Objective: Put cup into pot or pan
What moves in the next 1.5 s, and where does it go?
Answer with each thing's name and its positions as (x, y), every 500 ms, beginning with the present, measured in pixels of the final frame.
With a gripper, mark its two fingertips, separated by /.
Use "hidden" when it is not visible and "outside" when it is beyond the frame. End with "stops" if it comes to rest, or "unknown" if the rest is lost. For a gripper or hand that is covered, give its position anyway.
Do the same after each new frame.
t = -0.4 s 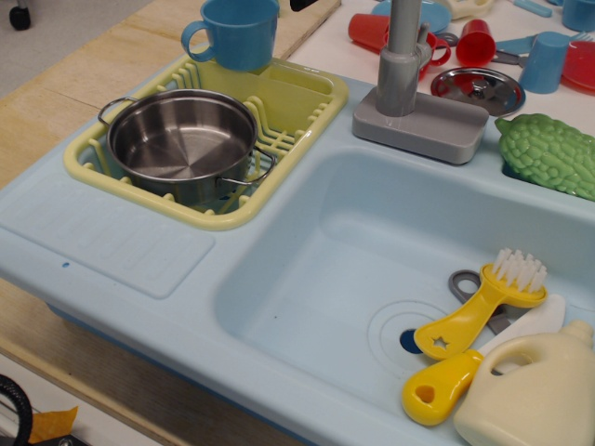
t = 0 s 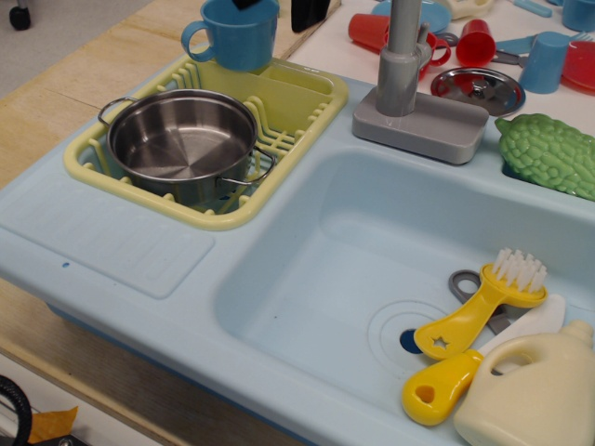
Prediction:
blue cup: (236, 31) (233, 30) (215, 27) (197, 25)
black gripper: (242, 8)/(300, 31) (242, 33)/(288, 50) (232, 35)/(264, 49) (223, 37)/(240, 48)

